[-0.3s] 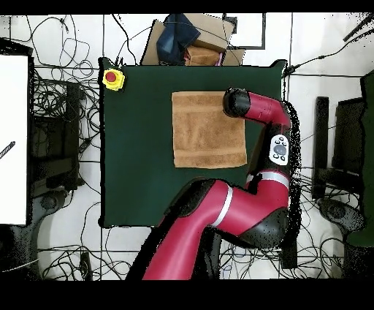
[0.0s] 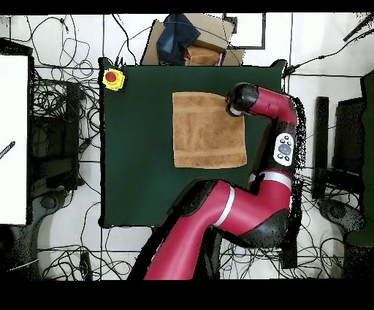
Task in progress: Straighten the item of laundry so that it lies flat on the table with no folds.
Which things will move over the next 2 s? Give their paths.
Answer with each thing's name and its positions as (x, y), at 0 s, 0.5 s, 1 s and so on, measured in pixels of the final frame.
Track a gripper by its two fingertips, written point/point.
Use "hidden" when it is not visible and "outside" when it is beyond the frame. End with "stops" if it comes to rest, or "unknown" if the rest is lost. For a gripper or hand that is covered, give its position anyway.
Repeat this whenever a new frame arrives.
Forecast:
gripper: (235, 99)/(243, 103) (235, 112)/(244, 117) (244, 97)/(254, 103) (250, 88)/(260, 94) (253, 79)/(264, 85)

